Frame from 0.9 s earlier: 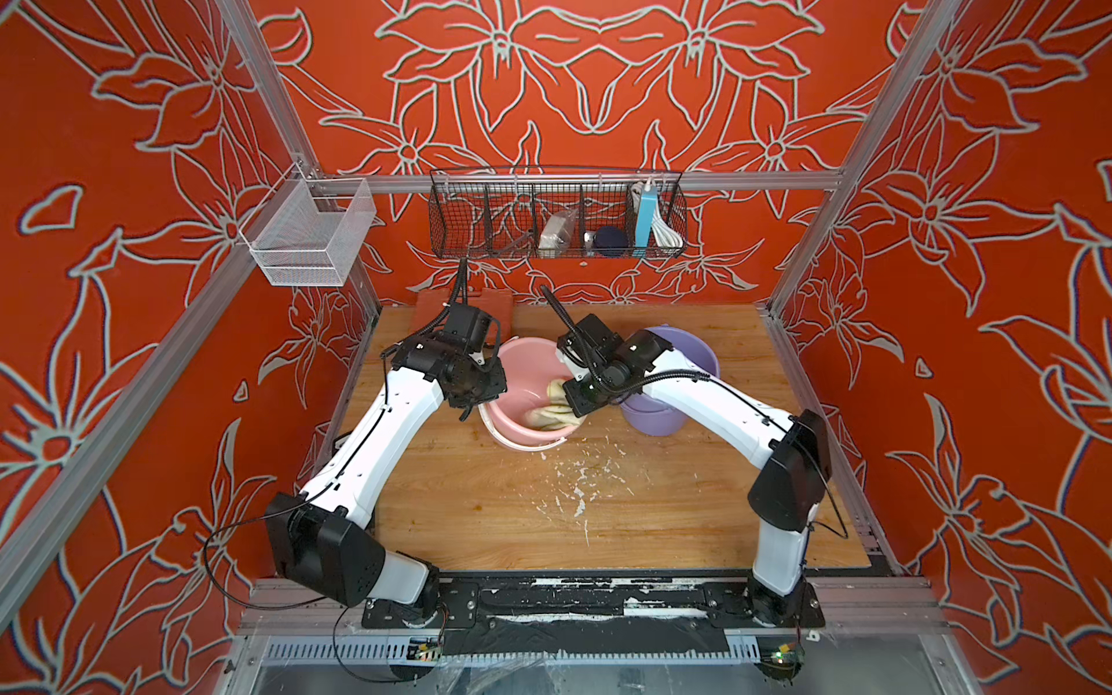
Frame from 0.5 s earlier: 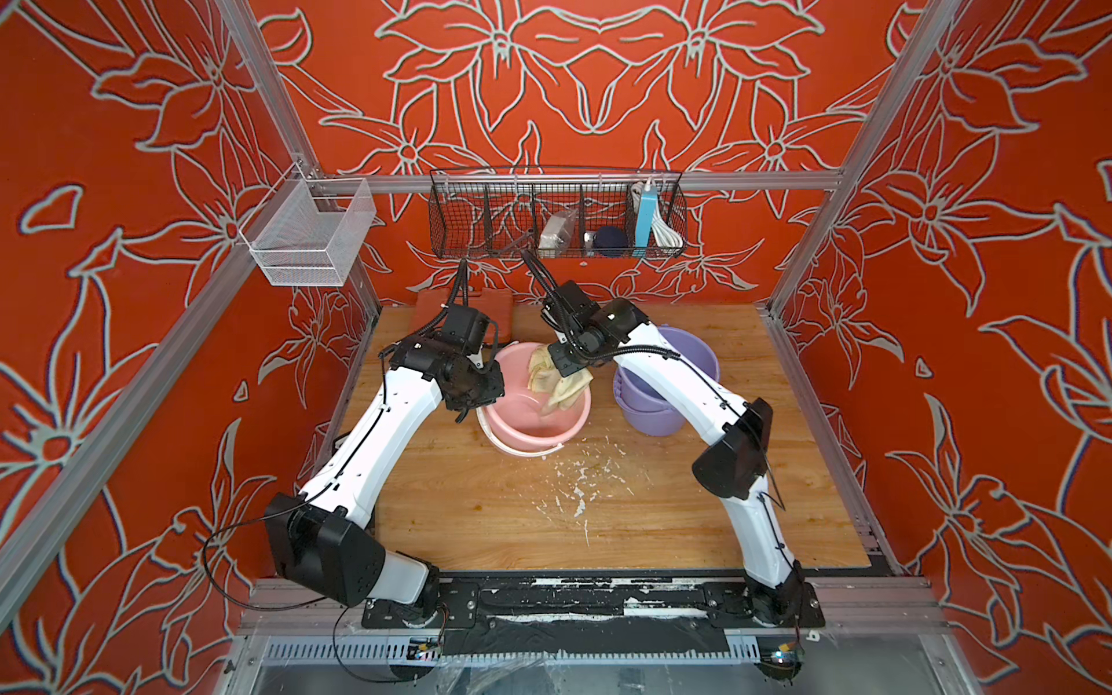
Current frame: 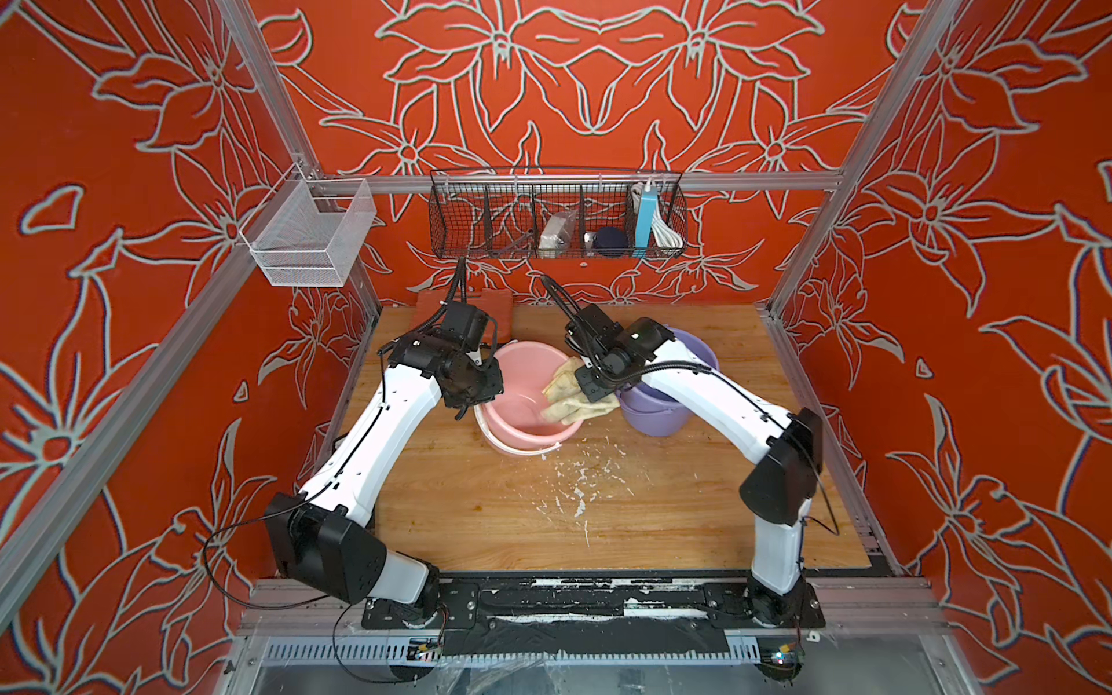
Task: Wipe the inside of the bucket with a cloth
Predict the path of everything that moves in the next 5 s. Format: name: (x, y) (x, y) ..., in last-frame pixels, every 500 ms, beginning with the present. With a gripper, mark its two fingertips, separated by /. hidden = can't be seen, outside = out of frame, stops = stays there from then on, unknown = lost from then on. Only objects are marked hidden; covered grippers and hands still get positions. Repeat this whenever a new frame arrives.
pink bucket: (530, 398) (540, 389) (547, 382) (552, 389) (556, 394) stops
yellow cloth: (575, 394) (656, 403) (744, 408) (740, 430) (737, 444) (735, 449) (741, 454) stops
robot's left gripper: (487, 393)/(492, 392) (492, 381)/(497, 379) (504, 386)/(508, 384) (507, 392)/(511, 389) (512, 399)/(516, 396) (503, 389)/(533, 372) (449, 375)/(490, 355) (423, 425)/(457, 399) (406, 429)/(444, 411) (405, 426)/(445, 412) (427, 416)/(467, 411)
robot's right gripper: (596, 383)/(598, 382) (657, 416)/(658, 415) (759, 401)/(761, 401) (765, 428)/(767, 429) (749, 433)/(751, 434) (744, 439)/(748, 441) (732, 412)/(774, 432) (734, 382)/(775, 401) (735, 409)/(778, 424) (741, 416)/(786, 429) (723, 417)/(768, 421)

